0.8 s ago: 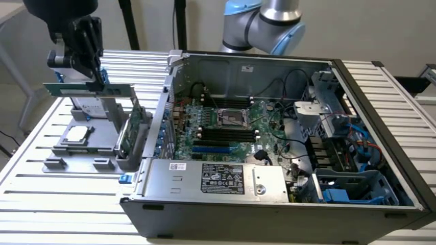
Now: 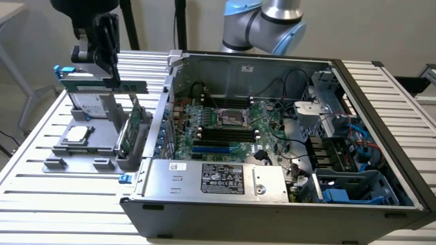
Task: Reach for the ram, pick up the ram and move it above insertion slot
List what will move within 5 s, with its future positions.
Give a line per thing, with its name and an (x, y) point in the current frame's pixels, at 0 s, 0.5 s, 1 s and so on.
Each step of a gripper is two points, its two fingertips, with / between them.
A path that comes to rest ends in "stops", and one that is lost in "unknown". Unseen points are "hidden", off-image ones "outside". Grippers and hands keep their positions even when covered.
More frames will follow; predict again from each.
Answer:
green RAM module: (105, 87) (119, 86) (133, 85) (146, 84) (159, 83) (169, 80) (178, 76) (186, 75) (195, 73) (203, 72) (212, 71)
gripper: (116, 85)/(115, 86) (130, 84)/(129, 85) (143, 84)/(143, 85) (157, 83)/(157, 84) (170, 81)/(170, 83) (181, 79)/(181, 80) (188, 75)/(188, 76) (194, 71)/(194, 72) (201, 68)/(201, 69) (210, 68)/(210, 69) (220, 70)/(220, 71)

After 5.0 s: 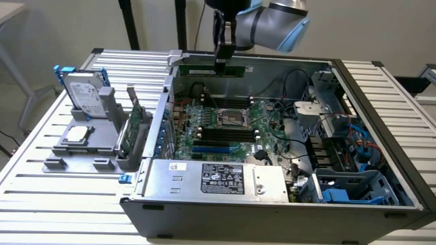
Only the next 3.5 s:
green RAM module: (212, 71) (215, 72) (218, 74) (221, 75) (225, 76) stops
gripper: (220, 70)/(220, 71) (226, 72)/(226, 73) (227, 73)/(227, 74) (229, 74)/(229, 75) (232, 76)/(232, 76) stops

